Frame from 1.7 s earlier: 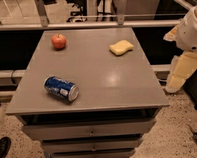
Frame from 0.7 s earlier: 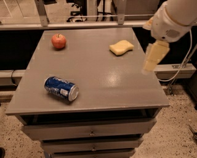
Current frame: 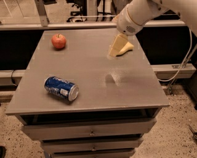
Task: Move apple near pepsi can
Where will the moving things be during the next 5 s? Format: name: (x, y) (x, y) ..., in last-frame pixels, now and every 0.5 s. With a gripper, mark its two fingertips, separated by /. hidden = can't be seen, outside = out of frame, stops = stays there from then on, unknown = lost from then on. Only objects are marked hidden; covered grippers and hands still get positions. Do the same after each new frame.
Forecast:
red apple: (59, 41) (59, 41) (59, 41) (59, 41) (59, 41) (59, 41) (59, 41) (59, 41) (57, 42) (57, 43) (62, 38)
robot gripper: (110, 58)/(112, 21) (103, 55)/(109, 20) (91, 48)/(102, 19) (77, 42)/(90, 21) (65, 42)/(81, 22) (55, 43)/(72, 24) (45, 44)/(63, 27) (44, 48)/(60, 30) (47, 48)/(56, 34) (50, 47)/(54, 37) (55, 42)/(58, 33)

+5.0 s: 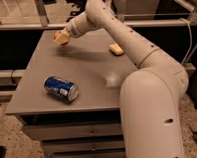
red apple: (62, 38) (67, 33) (71, 39) (73, 51) (75, 63) (81, 69) (85, 74) (88, 77) (88, 81) (87, 84) (87, 85)
robot gripper: (55, 42)/(58, 33) (61, 38)/(64, 27) (65, 45)/(67, 33) (68, 58)/(70, 44) (71, 71)/(72, 55) (78, 78)/(77, 59) (83, 83)/(80, 64) (86, 87)/(81, 68) (87, 91)/(81, 71) (87, 94)/(81, 75) (87, 96)/(80, 76)

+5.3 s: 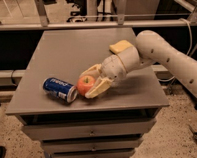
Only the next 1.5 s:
robot gripper: (87, 96)/(80, 77) (95, 102)/(82, 69) (105, 97)/(89, 58) (112, 90)/(95, 49)

